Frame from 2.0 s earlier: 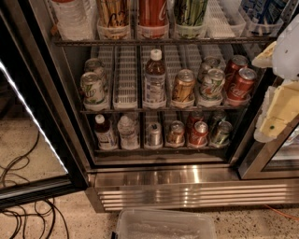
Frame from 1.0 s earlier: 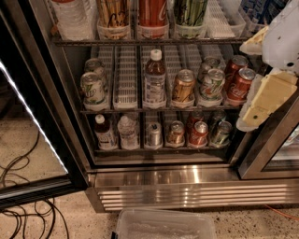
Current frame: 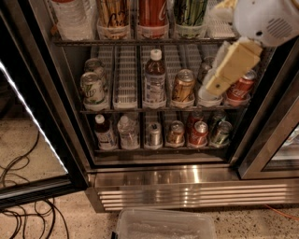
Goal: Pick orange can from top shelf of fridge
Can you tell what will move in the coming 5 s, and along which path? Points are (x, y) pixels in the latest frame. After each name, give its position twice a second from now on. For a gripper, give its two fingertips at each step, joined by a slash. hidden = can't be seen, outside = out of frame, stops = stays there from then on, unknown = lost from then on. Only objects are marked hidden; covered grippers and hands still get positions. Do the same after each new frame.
robot gripper: (202, 97)/(210, 13) (176, 71)/(189, 0) (168, 72)/(180, 0) (131, 67)/(146, 0) (98, 58)/(118, 0) (80, 47)/(103, 0) (65, 40)/(91, 0) (29, 61)/(79, 0) (14, 77)/(75, 0) stops

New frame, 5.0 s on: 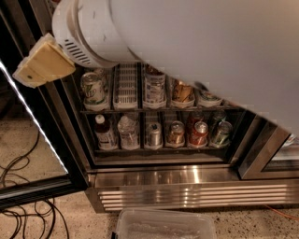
robot gripper: (14, 76)/(76, 0) (28, 105)/(98, 38) (42, 134)/(121, 76) (42, 141)/(122, 82) (42, 148)/(122, 88) (45, 145)/(126, 87) (54, 137)/(135, 83) (54, 137)/(136, 83) (54, 137)/(136, 83) (57, 135)/(138, 81) (64, 129)/(146, 77)

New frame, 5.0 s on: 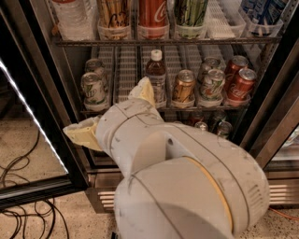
robot gripper: (64, 129)/(146, 77) (72, 119)/(156, 69) (74, 116)/(160, 67) (80, 107)/(165, 56) (81, 98)/(166, 44) (80, 89)/(165, 33) (79, 80)/(163, 21) (64, 80)/(146, 21) (61, 70)/(137, 18) (65, 55)/(131, 15) (69, 40)/(125, 11)

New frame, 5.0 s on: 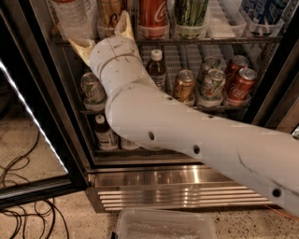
robot gripper: (69, 40)/(125, 11) (71, 32)/(124, 7) (73, 24)/(122, 3) (74, 19)/(120, 0) (75, 17)/(115, 0) (79, 18)/(114, 1) (85, 21)/(117, 5) (92, 22)/(124, 7) (89, 14)/(123, 4) (84, 4)/(121, 0) (85, 4)/(121, 0)

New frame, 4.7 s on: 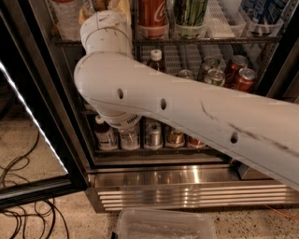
orange LaCroix can: (109, 12) (110, 12) (109, 12) (107, 10) (104, 3) (94, 5) (84, 6) (80, 18) (86, 48) (90, 72) (90, 82)
robot gripper: (83, 3)/(120, 0) (85, 5)/(122, 0) (88, 5)/(122, 0) (88, 3)/(119, 0) (84, 0)/(115, 0) (73, 0)/(106, 0) (62, 0)/(96, 0) (58, 10)/(92, 9) (65, 41)/(98, 36) (70, 65)/(103, 56) (71, 77)/(103, 66)

